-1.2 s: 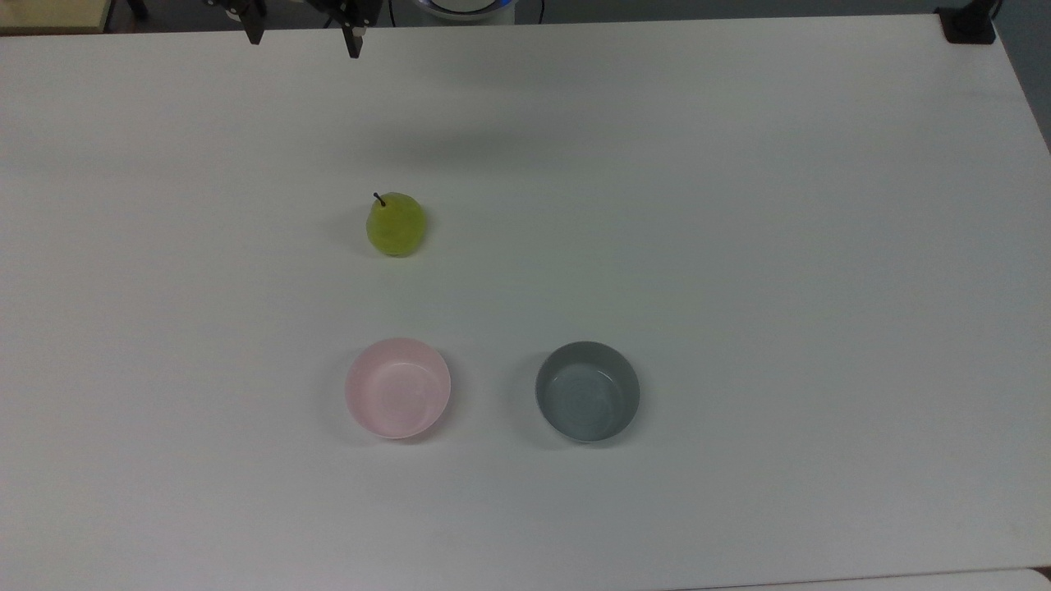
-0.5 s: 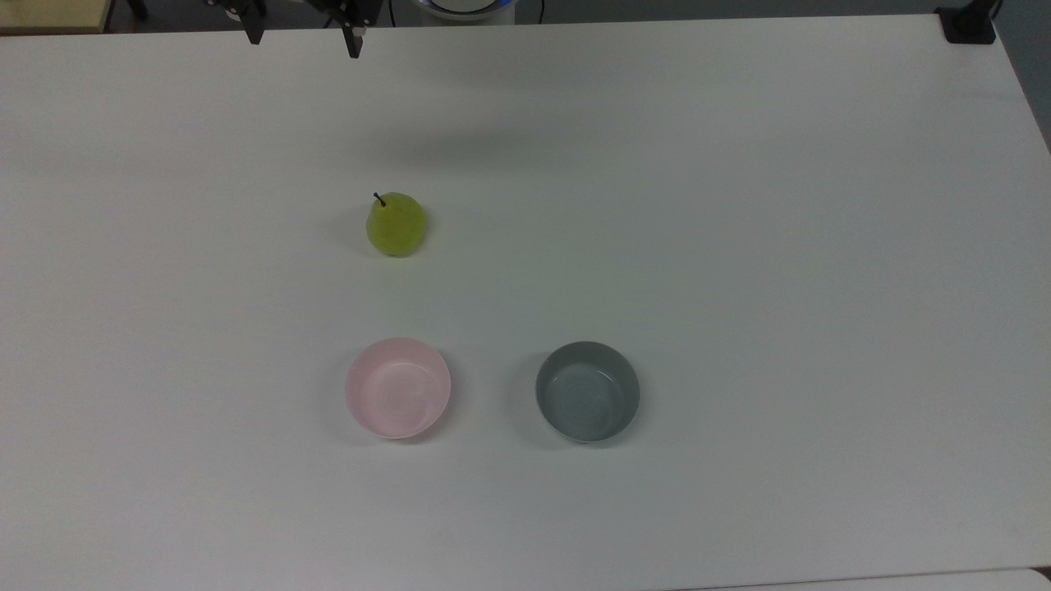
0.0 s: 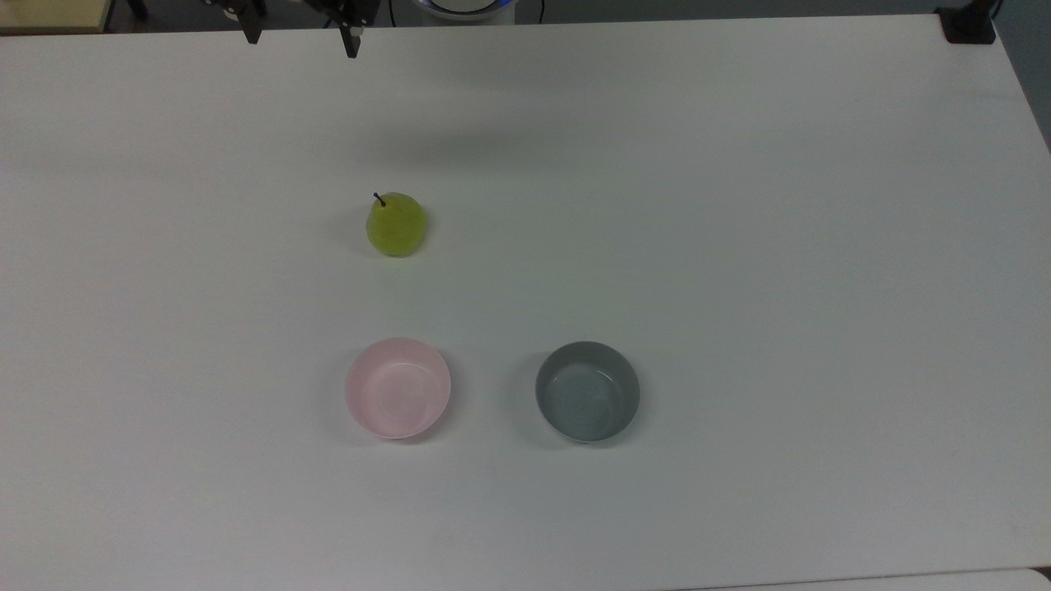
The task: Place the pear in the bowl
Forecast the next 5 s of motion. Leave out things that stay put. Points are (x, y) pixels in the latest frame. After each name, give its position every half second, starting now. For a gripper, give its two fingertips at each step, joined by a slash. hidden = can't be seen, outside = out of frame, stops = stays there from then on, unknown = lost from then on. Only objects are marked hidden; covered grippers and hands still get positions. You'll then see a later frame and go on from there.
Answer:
green pear: (396, 225) (396, 225) (396, 225) (396, 225) (396, 225) (395, 226) (392, 225) (389, 199) (392, 189) (396, 254) (402, 330)
gripper: (261, 37)/(350, 50) (279, 62)/(366, 73) (324, 146)/(405, 147) (339, 191)/(412, 190) (361, 218)/(431, 214) (368, 223)/(423, 219) (368, 223)/(422, 219) (358, 201)/(416, 197) (357, 178)/(420, 172) (366, 238)/(430, 233) (366, 340)/(432, 340)

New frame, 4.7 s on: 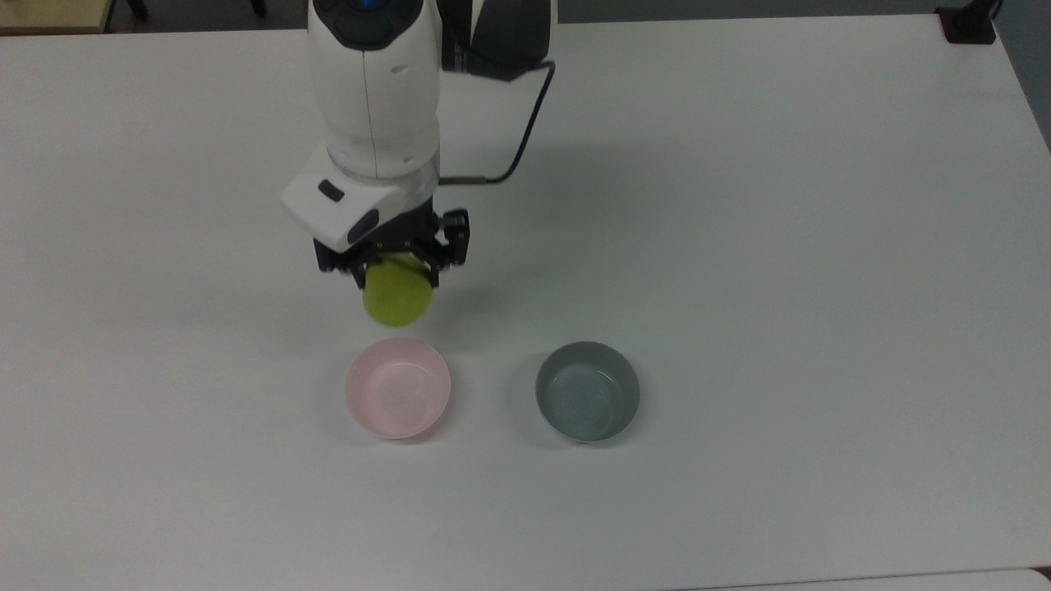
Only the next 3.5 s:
green pear: (397, 289) (404, 356) (412, 378) (414, 387) (397, 384) stops
gripper: (365, 279)/(431, 276) (372, 358)/(438, 358) (382, 372)/(444, 372) (385, 381)/(445, 381) (365, 375)/(446, 377) (345, 293)/(433, 301) (314, 90)/(402, 103) (332, 70)/(416, 82)

